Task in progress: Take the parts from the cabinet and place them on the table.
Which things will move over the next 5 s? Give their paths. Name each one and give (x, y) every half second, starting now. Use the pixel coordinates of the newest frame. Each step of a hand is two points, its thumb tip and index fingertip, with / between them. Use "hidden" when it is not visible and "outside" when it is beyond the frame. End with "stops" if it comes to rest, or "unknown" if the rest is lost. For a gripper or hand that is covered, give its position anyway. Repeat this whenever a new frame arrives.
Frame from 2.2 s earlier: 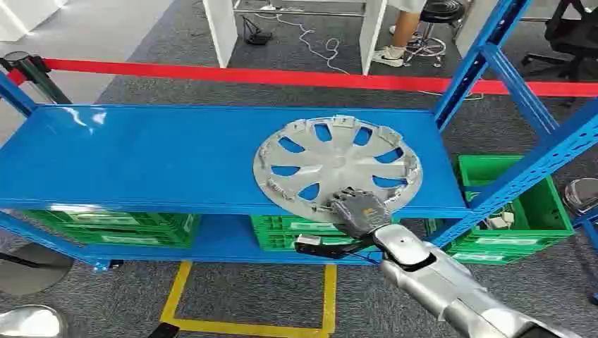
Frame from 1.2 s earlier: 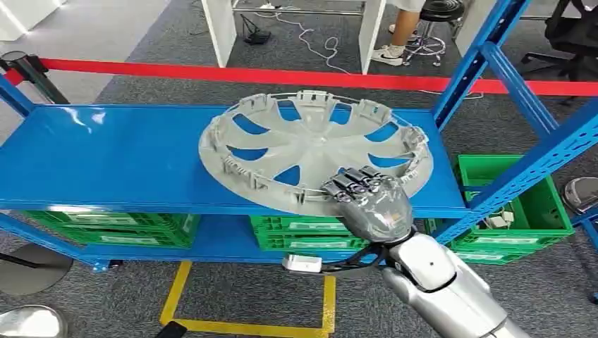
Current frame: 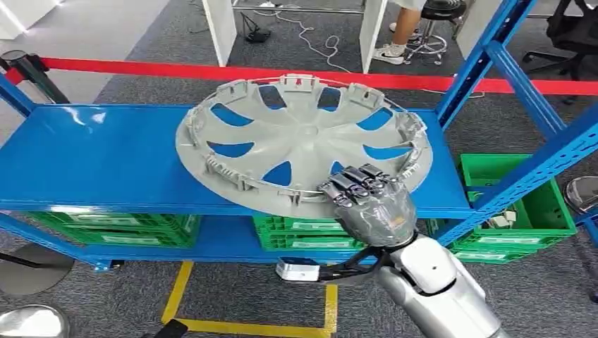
gray plastic hubcap: (304, 147) (312, 155) (321, 165) (332, 176) (347, 182) (364, 180) (375, 163) (381, 163) (381, 156) (380, 151) (374, 150)
right robot hand: (335, 201)/(320, 187) (342, 204)/(328, 191) (352, 211)/(338, 197) (363, 220)/(350, 204) (373, 225)/(361, 209) (388, 224)/(377, 208) (401, 214)/(390, 196) (407, 214)/(397, 196) (403, 207)/(393, 190) (399, 201)/(389, 184) (393, 197)/(383, 181)

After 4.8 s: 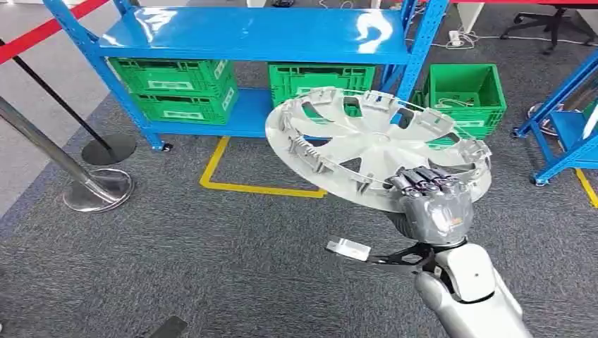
gray plastic hubcap: (378, 149) (364, 150) (363, 144) (357, 141) (345, 142) (338, 144) (329, 146) (325, 145) (323, 145) stops
right robot hand: (397, 198)/(387, 181) (386, 196)/(375, 180) (377, 192)/(365, 177) (367, 189)/(355, 174) (357, 188)/(344, 173) (350, 191)/(337, 177) (344, 191)/(330, 176) (340, 189)/(326, 174) (339, 189)/(324, 174) stops

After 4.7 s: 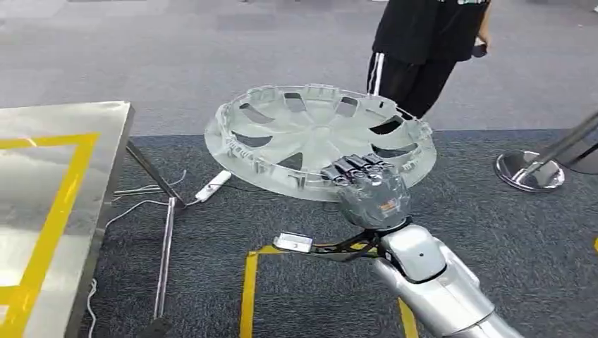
gray plastic hubcap: (320, 144) (319, 146) (318, 148) (314, 147) (311, 147) (310, 151) (311, 158) (325, 169) (363, 190) (385, 191) (395, 179)
white curved plastic cover: hidden hidden (2, 280) (23, 258) (53, 232) (103, 205) (148, 187) (156, 185) (161, 184) stops
right robot hand: (336, 188)/(321, 174) (335, 189)/(320, 175) (335, 190)/(320, 176) (332, 187)/(317, 173) (330, 185)/(315, 171) (328, 186)/(314, 172) (329, 189)/(315, 176) (342, 199)/(330, 186) (386, 226)/(375, 212) (408, 227)/(398, 213) (415, 211)/(405, 198)

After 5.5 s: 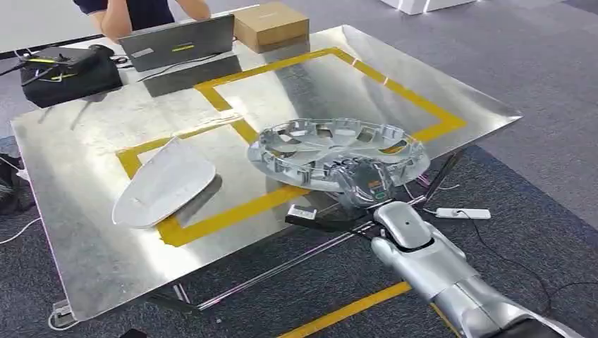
gray plastic hubcap: (338, 156) (263, 168) (246, 174) (256, 175) (287, 175) (303, 175) (303, 175) (303, 175) (301, 174) (297, 171) (293, 168)
white curved plastic cover: (163, 184) (161, 182) (178, 190) (174, 189) (160, 186) (153, 183) (156, 182) (158, 182) (160, 181) stops
right robot hand: (335, 181)/(325, 169) (253, 192)/(242, 179) (240, 197)/(229, 184) (254, 201)/(244, 188) (311, 204)/(303, 190) (324, 206)/(317, 192) (322, 208)/(316, 191) (319, 209)/(315, 190) (314, 211)/(313, 187) (306, 214)/(310, 180) (298, 217)/(307, 173)

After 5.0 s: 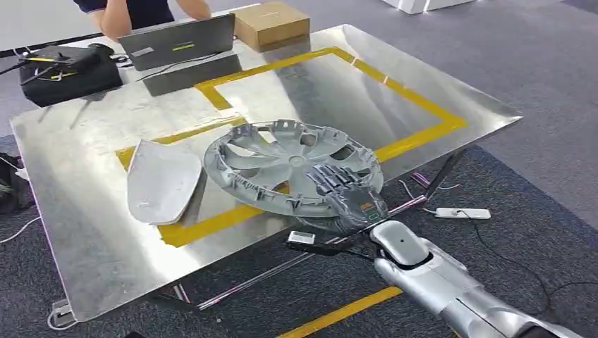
gray plastic hubcap: (293, 168) (305, 161) (309, 159) (293, 157) (279, 166) (276, 174) (276, 175) (259, 175) (256, 173) (255, 155) (260, 136)
white curved plastic cover: (163, 181) (163, 181) (163, 181) (163, 181) (164, 181) (164, 182) (164, 183) (149, 182) (146, 177) (148, 161) (159, 141)
right robot hand: (298, 217)/(307, 173) (316, 212)/(330, 168) (325, 212)/(339, 169) (298, 203)/(306, 160) (248, 198)/(244, 154) (227, 199)/(216, 154) (226, 200)/(214, 155) (232, 205)/(221, 158) (237, 210)/(230, 166) (237, 216)/(232, 174) (237, 223)/(234, 181)

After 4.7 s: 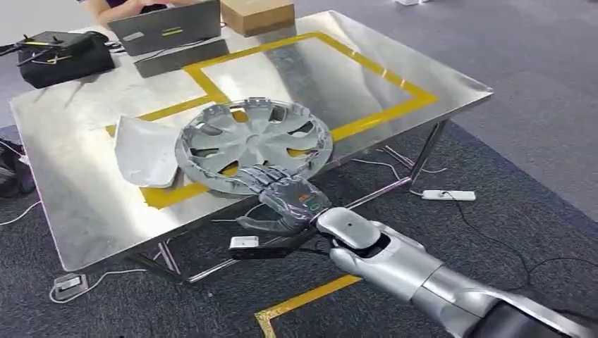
gray plastic hubcap: (254, 146) (264, 130) (275, 115) (285, 105) (296, 102) (330, 100) (404, 110) (464, 120) (541, 145) (581, 170) hidden
white curved plastic cover: (149, 152) (166, 134) (181, 117) (194, 105) (206, 101) (239, 94) (315, 92) (373, 95) (446, 108) (509, 124) (563, 158)
right robot hand: (236, 219)/(233, 177) (238, 225)/(235, 183) (241, 229)/(237, 188) (246, 238)/(242, 196) (252, 252)/(250, 210) (255, 259)/(254, 217) (259, 261)/(257, 219) (264, 266)/(261, 224) (268, 271)/(266, 227) (277, 275)/(278, 232) (301, 278)/(308, 238)

